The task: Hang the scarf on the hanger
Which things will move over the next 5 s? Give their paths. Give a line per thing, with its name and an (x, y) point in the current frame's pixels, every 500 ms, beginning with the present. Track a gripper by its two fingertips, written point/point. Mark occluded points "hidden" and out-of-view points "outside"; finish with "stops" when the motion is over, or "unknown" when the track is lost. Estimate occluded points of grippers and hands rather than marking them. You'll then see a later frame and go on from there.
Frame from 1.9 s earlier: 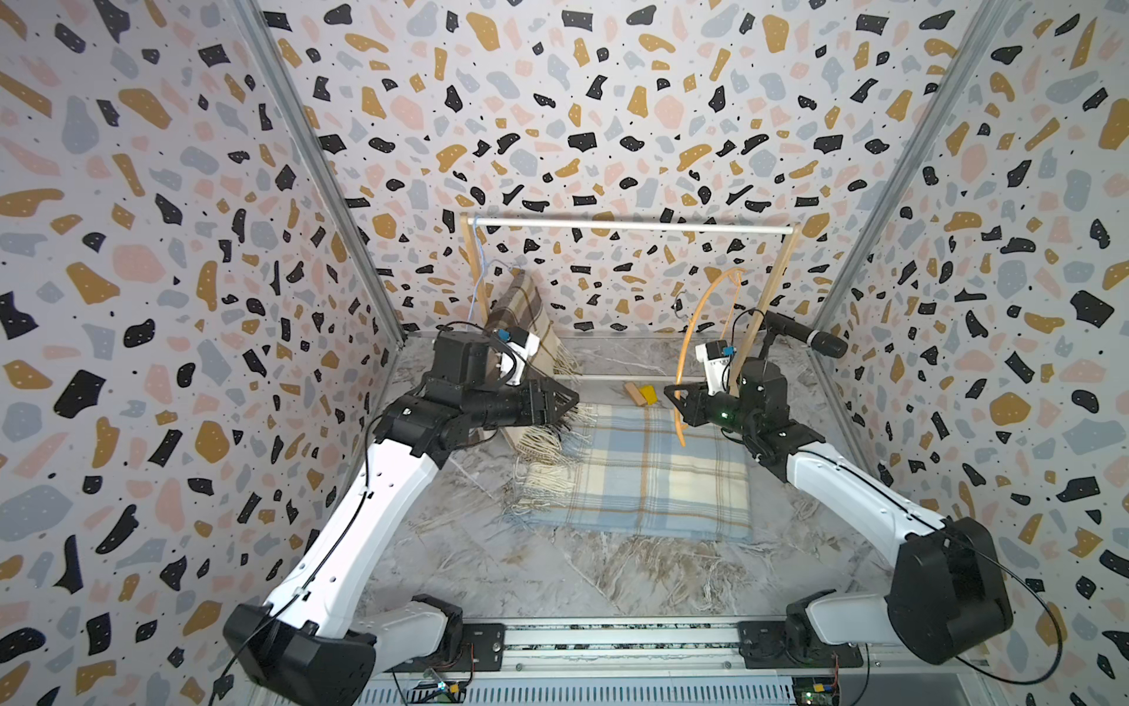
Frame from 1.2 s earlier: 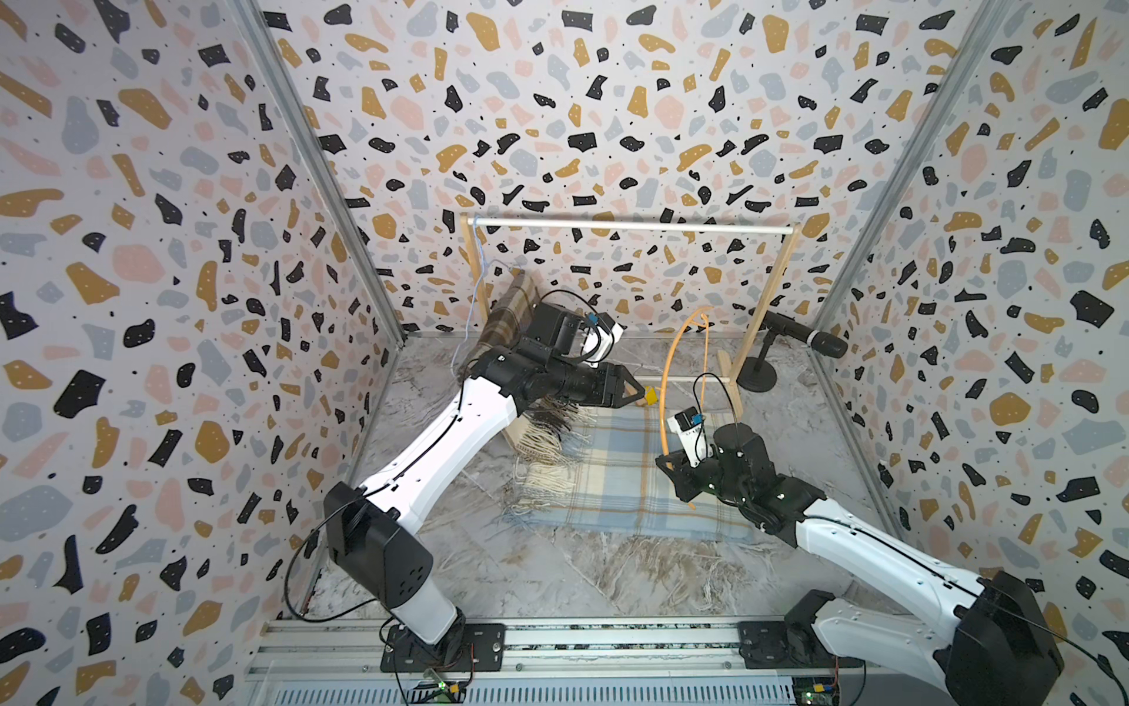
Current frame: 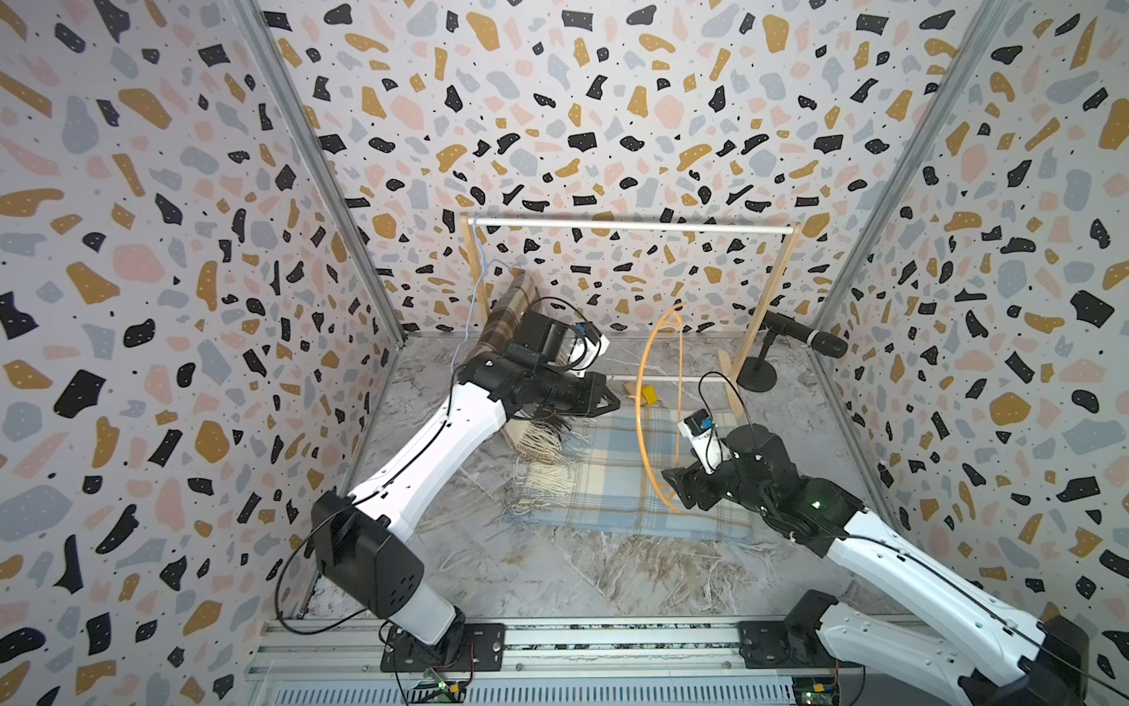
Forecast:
orange wooden hanger: (658, 409) (607, 424) (605, 448) (610, 460) (617, 464) (623, 464) (628, 465) stops
light blue plaid scarf: (633, 471) (633, 471) (633, 471) (633, 471) (633, 471) (624, 469) (600, 467) stops
left gripper: (621, 399)/(617, 408) (575, 406)/(570, 422) (568, 424)/(563, 438) (575, 430)/(570, 442) (582, 436)/(579, 445) (590, 436)/(586, 445) (596, 436)/(592, 445) (607, 437)/(604, 445) stops
right gripper: (661, 473)/(683, 505) (700, 459)/(722, 491) (727, 448)/(741, 464) (724, 466)/(748, 492) (717, 463)/(737, 483) (697, 451)/(701, 459) (637, 448)/(641, 455) (619, 463)/(622, 470) (619, 461)/(623, 468) (621, 461)/(626, 469) (609, 468)/(613, 475)

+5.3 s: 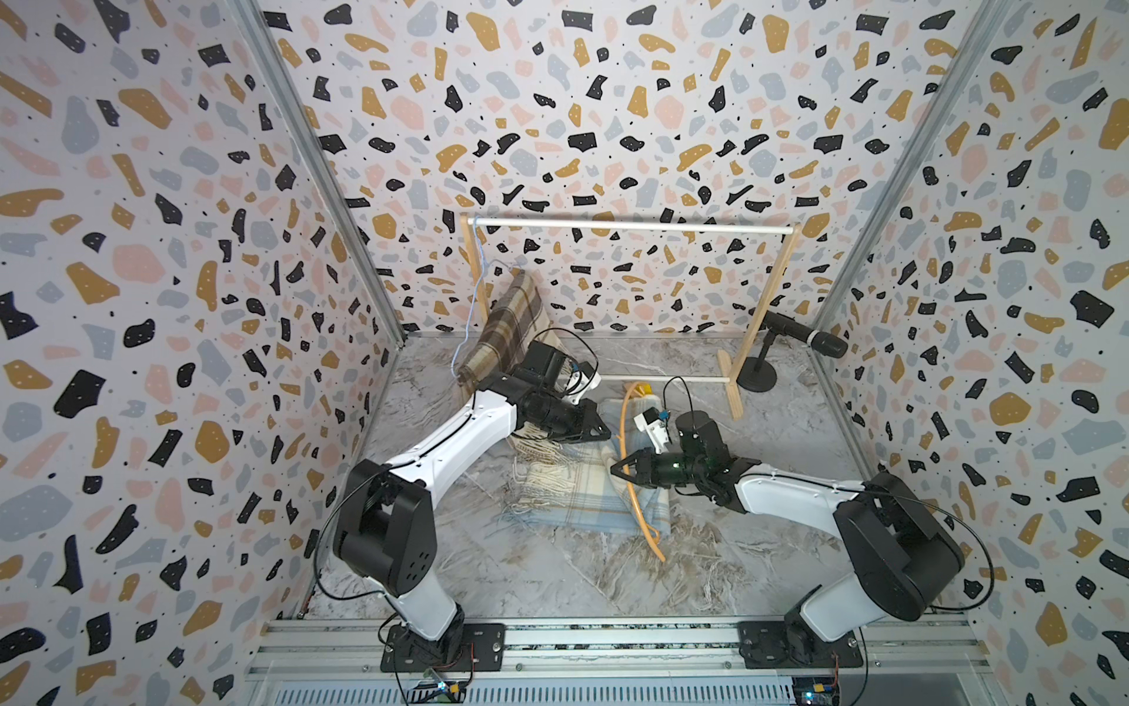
orange wooden hanger: (635, 468) (642, 471) (644, 473) (646, 473) (649, 471) (640, 466) (635, 464) (638, 461) (645, 446) (660, 418) (666, 409)
light blue plaid scarf: (595, 469) (595, 469) (595, 469) (595, 469) (595, 468) (587, 462) (584, 460) (587, 462) (597, 456) (670, 441) (657, 434)
left gripper: (612, 431)/(609, 438) (573, 420)/(568, 432) (610, 447)/(603, 457) (630, 454)/(624, 464) (624, 446)/(620, 453) (578, 430)/(574, 437) (552, 435)/(549, 441) (550, 446)/(546, 451) (554, 444)/(550, 452) (556, 427)/(552, 438) (597, 409)/(593, 418)
right gripper: (610, 466)/(614, 473) (621, 468)/(624, 475) (624, 469)/(628, 477) (625, 468)/(629, 475) (629, 463)/(633, 470) (621, 450)/(625, 457) (618, 446)/(622, 453) (623, 437)/(627, 444) (629, 416)/(633, 423) (638, 390)/(642, 397) (642, 381)/(646, 388)

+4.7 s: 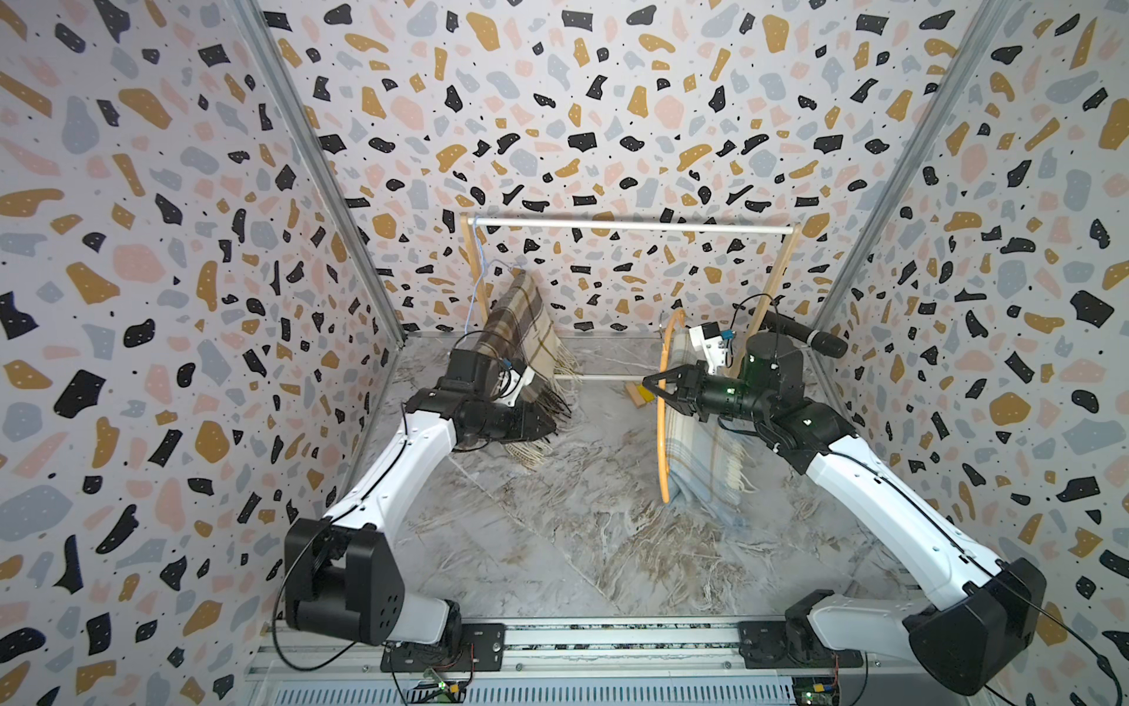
orange wooden hanger: (667, 406) (665, 408) (666, 400) (665, 402) (661, 407) (663, 402) (667, 392) (654, 379) (658, 355) (656, 334) (661, 339)
light blue plaid scarf: (700, 434) (650, 436) (677, 441) (662, 445) (660, 451) (663, 443) (661, 424) (630, 406) (633, 381) (628, 367) (632, 369)
left gripper: (558, 420)/(552, 432) (623, 409)/(620, 416) (677, 421)/(676, 430) (682, 426)/(680, 433) (680, 426)/(678, 433) (659, 419)/(656, 427) (607, 404)/(603, 415) (598, 394)/(591, 408) (598, 383)/(591, 399) (614, 378)/(610, 392) (616, 385)/(612, 395)
right gripper: (642, 379)/(646, 387) (643, 379)/(646, 386) (647, 369)/(651, 376) (650, 372)/(654, 379) (648, 377)/(652, 384) (648, 373)/(652, 380) (651, 367)/(654, 374) (644, 353)/(647, 362) (651, 325)/(654, 332) (654, 300)/(658, 309) (658, 312)/(661, 319)

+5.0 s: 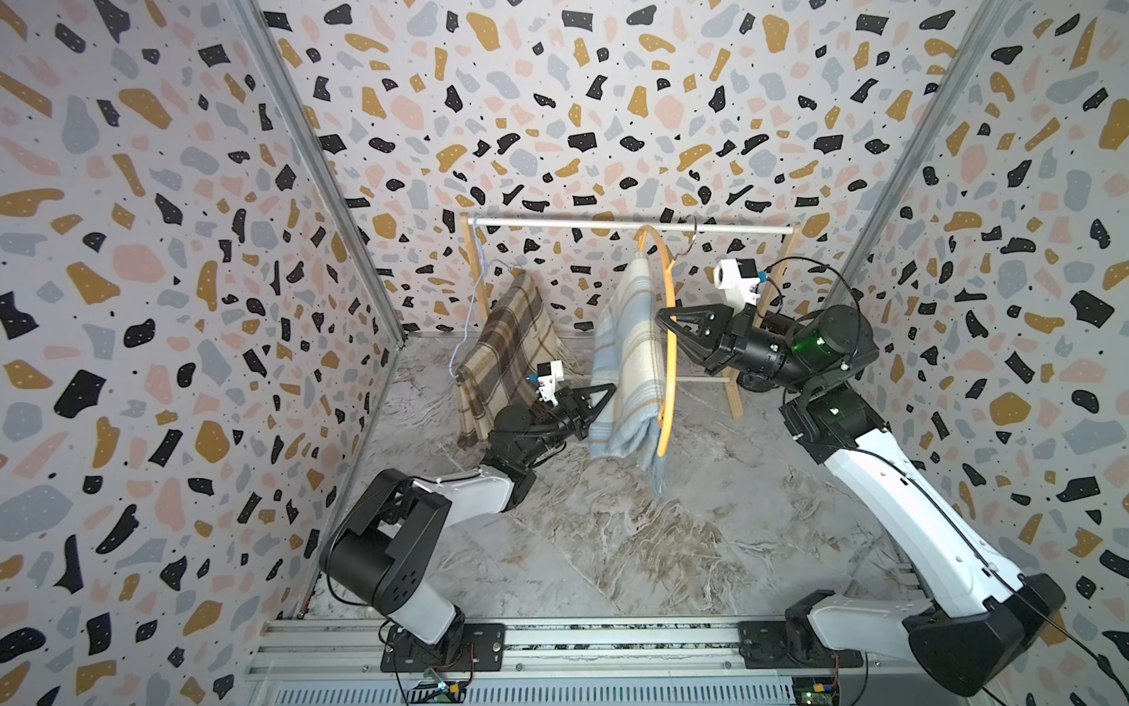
orange wooden hanger: (661, 339) (686, 372) (683, 400) (679, 419) (680, 421) (683, 413) (682, 398) (687, 373) (690, 358) stops
light blue plaid scarf: (632, 369) (639, 392) (638, 411) (636, 423) (632, 425) (627, 424) (636, 423) (683, 412) (693, 405) (672, 404) (684, 409)
left gripper: (616, 385)/(612, 395) (602, 397)/(600, 402) (589, 394)/(588, 400) (580, 390)/(578, 397) (573, 388)/(569, 395) (565, 403)/(561, 410) (562, 428)/(558, 435) (567, 421)/(561, 432) (592, 406)/(587, 420) (654, 385)/(651, 398) (700, 378)/(697, 388)
right gripper: (658, 312)/(661, 319) (670, 346)/(674, 355) (667, 375)/(671, 382) (664, 395)/(667, 402) (664, 398)/(667, 405) (667, 385)/(670, 392) (668, 362)/(672, 370) (674, 339)/(677, 347) (678, 323)/(682, 331) (681, 319)/(685, 327) (687, 320)/(692, 330)

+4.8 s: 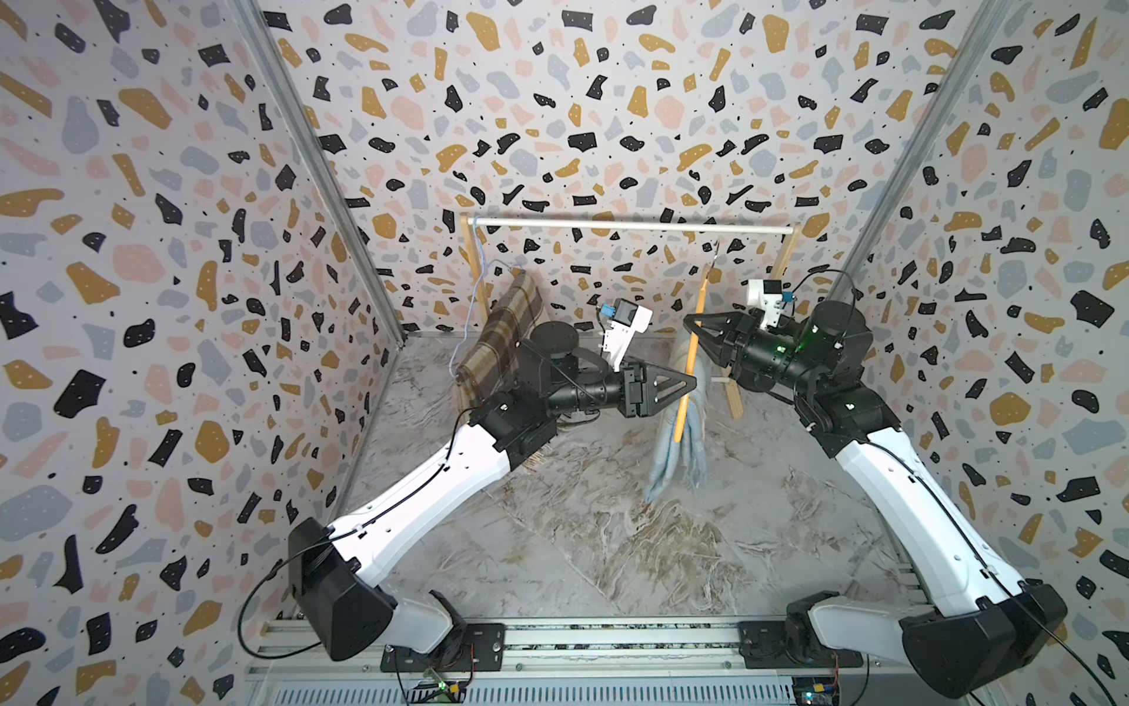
orange wooden hanger: (692, 360) (697, 364) (703, 368) (674, 328) (651, 292) (651, 292) (656, 300) stops
light blue plaid scarf: (683, 406) (687, 415) (691, 424) (665, 399) (647, 371) (645, 361) (647, 355) stops
left gripper: (697, 378)/(693, 388) (704, 379)/(701, 387) (711, 379)/(709, 387) (687, 333)/(684, 340) (664, 294)/(662, 301) (638, 308)/(633, 320) (611, 334)/(602, 353) (584, 360)/(571, 385) (505, 439)/(505, 482) (489, 448)/(497, 489) (378, 466)/(395, 480)
right gripper: (684, 318)/(688, 327) (690, 323)/(697, 336) (696, 327)/(706, 346) (743, 352)/(764, 399) (761, 365)/(777, 421) (759, 378)/(771, 430) (755, 391)/(764, 437) (751, 404)/(757, 445) (748, 439)/(744, 471) (746, 448)/(744, 477) (755, 447)/(750, 473)

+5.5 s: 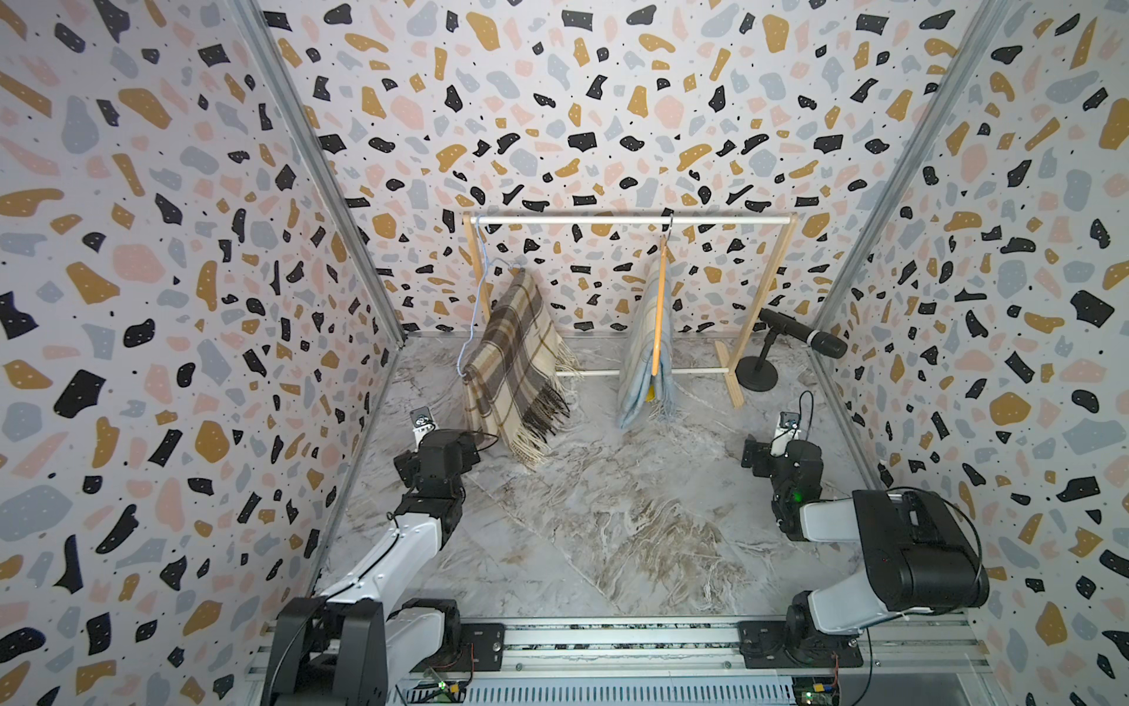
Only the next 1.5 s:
left gripper: (395, 461)/(411, 475) (408, 459)/(423, 469) (420, 457)/(436, 464) (420, 456)/(436, 463)

